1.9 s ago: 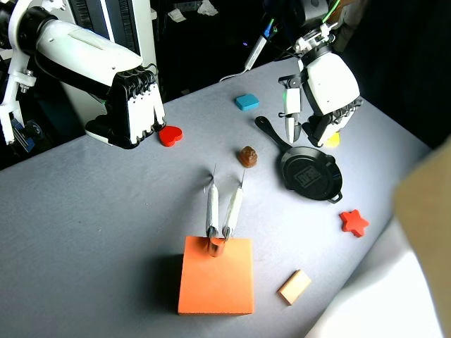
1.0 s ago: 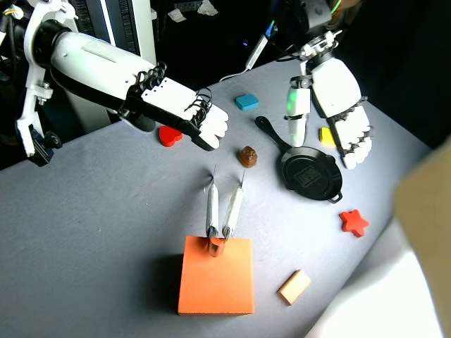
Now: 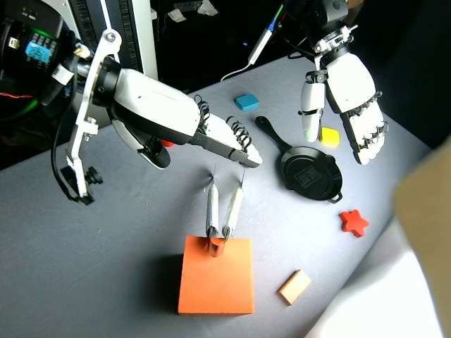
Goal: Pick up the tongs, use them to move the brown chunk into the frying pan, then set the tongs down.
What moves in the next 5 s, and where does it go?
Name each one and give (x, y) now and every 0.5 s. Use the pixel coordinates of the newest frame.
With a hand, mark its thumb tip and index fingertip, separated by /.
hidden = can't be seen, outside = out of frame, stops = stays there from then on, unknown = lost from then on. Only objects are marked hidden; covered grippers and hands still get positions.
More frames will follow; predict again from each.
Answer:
orange box: (216, 275) (216, 275) (216, 275) (216, 275) (216, 275) (216, 275) (216, 275) (216, 275) (216, 277) (211, 286) (203, 291)
left robot hand: (165, 164)/(255, 151) (174, 175)/(268, 160) (180, 175)/(267, 188) (185, 189)/(268, 206) (188, 199)/(269, 218) (192, 206)/(271, 226) (197, 210)/(273, 227) (195, 212)/(270, 229) (197, 214)/(267, 230) (197, 218)/(253, 233) (200, 215)/(248, 229)
right robot hand: (310, 139)/(363, 163) (320, 140)/(371, 160) (319, 142)/(370, 161) (311, 142)/(360, 165) stops

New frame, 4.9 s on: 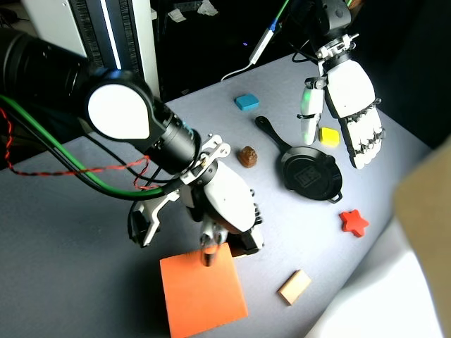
metal tongs: (218, 213) (215, 196) (212, 179) (209, 162) (219, 153) (223, 148) (221, 150) (218, 152) (214, 160) (215, 161) (217, 164)
left robot hand: (199, 218)/(249, 231) (201, 203)/(247, 219) (202, 188)/(245, 207) (204, 173)/(244, 194) (212, 163)/(250, 183) (215, 157)/(253, 177) (213, 159)/(251, 179) (211, 162)/(247, 182) (207, 169)/(243, 189) stops

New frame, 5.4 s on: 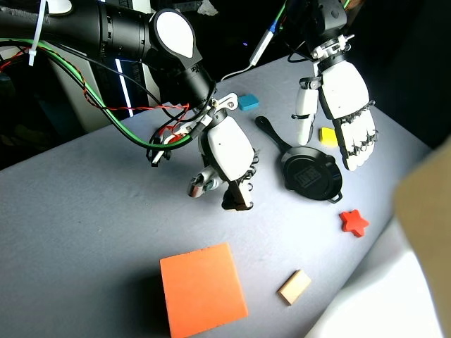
metal tongs: (219, 168) (218, 169) (218, 169) (219, 169) (223, 165) (233, 158) (257, 160) (279, 170) (284, 177) (282, 184) (281, 176)
left robot hand: (211, 174)/(240, 192) (211, 175)/(232, 190) (211, 175)/(230, 189) (212, 174)/(230, 189) (215, 172)/(233, 188) (225, 168)/(246, 188) (249, 172)/(271, 193) (271, 180)/(293, 199) (276, 186)/(297, 202) (273, 192)/(294, 207) (271, 185)/(299, 206)
right robot hand: (302, 144)/(351, 168) (304, 144)/(353, 168) (304, 144)/(352, 168) (304, 144)/(353, 168) (305, 144)/(354, 168) (305, 144)/(355, 168) (308, 144)/(358, 168) (318, 145)/(367, 166) (333, 145)/(381, 163) (340, 145)/(388, 161) (338, 145)/(383, 161)

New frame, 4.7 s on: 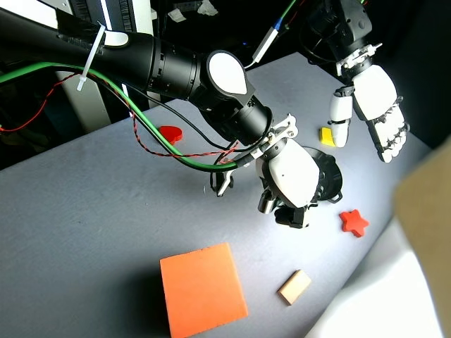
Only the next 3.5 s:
metal tongs: (280, 187) (281, 168) (253, 169) (228, 170) (219, 178) (214, 186) (218, 195) (218, 195)
left robot hand: (271, 194)/(291, 209) (271, 180)/(304, 204) (243, 178)/(280, 198) (217, 179)/(258, 194) (209, 187)/(246, 196) (198, 191)/(247, 202) (191, 180)/(242, 194) (166, 163)/(208, 185)
right robot hand: (340, 145)/(387, 161) (336, 145)/(381, 161) (318, 145)/(364, 164) (299, 144)/(345, 168) (279, 142)/(325, 171) (273, 142)/(320, 173) (273, 142)/(317, 172) (269, 140)/(304, 169)

